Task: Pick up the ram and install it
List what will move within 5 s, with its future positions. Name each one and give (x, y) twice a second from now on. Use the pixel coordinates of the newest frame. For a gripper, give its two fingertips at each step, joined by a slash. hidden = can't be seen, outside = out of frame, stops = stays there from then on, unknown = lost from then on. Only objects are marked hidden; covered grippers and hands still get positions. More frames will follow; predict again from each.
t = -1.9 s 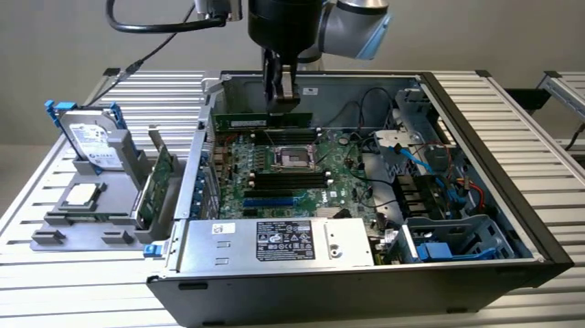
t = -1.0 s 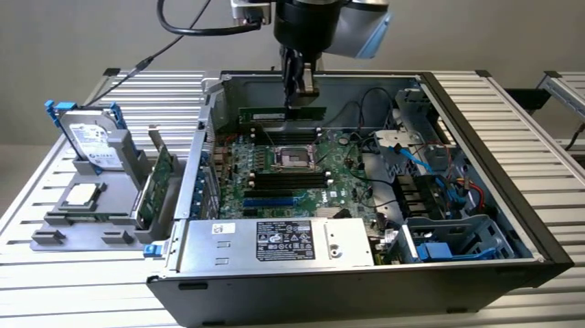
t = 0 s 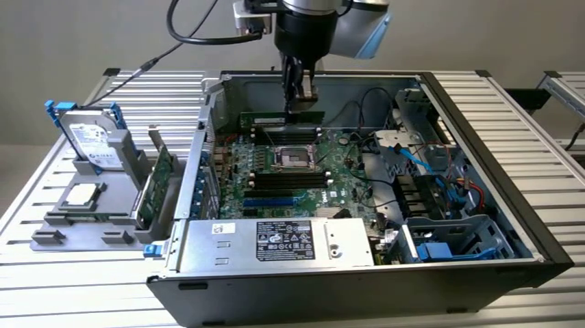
green RAM stick: (282, 118) (283, 122) (284, 126) (286, 129) (288, 132) (289, 134) (291, 137) (291, 140) (292, 143) (292, 147) (292, 151)
gripper: (290, 118)/(290, 120) (290, 123)/(291, 124) (292, 126)/(292, 127) (293, 129)/(294, 130) (295, 131)/(295, 133) (296, 133)/(297, 135) (297, 136)/(298, 138) (298, 140)/(298, 141) (298, 143)/(299, 145) (299, 147)/(299, 148) (299, 150)/(299, 152)

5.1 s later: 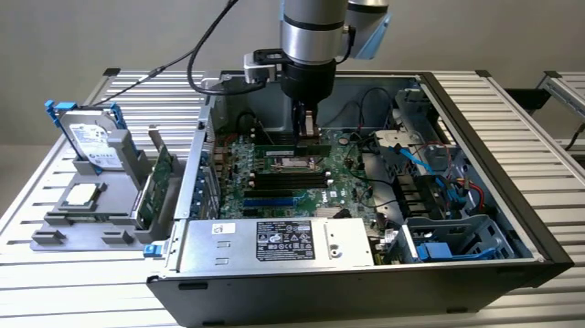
green RAM stick: (292, 151) (292, 153) (292, 155) (292, 157) (292, 159) (292, 160) (292, 162) (292, 165) (291, 167) (290, 170) (290, 173)
gripper: (299, 151)/(299, 152) (299, 155)/(299, 156) (299, 158)/(299, 159) (299, 158)/(299, 159) (299, 158)/(299, 159) (299, 158)/(299, 160) (298, 161)/(299, 163) (298, 165)/(298, 166) (296, 167)/(297, 169) stops

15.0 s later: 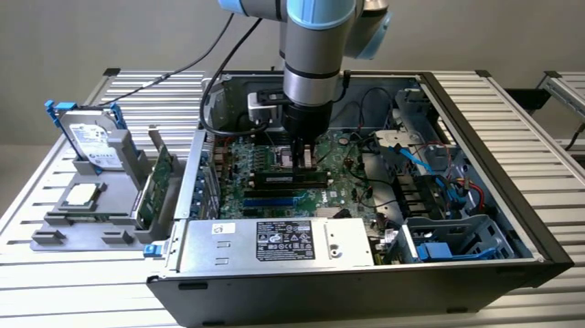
gripper: (297, 177)/(298, 179) (297, 177)/(298, 179) (297, 178)/(298, 179) (297, 178)/(298, 180) (297, 176)/(298, 183) (296, 170)/(299, 184) (296, 164)/(299, 178) (295, 161)/(298, 175) (295, 164)/(297, 172) stops

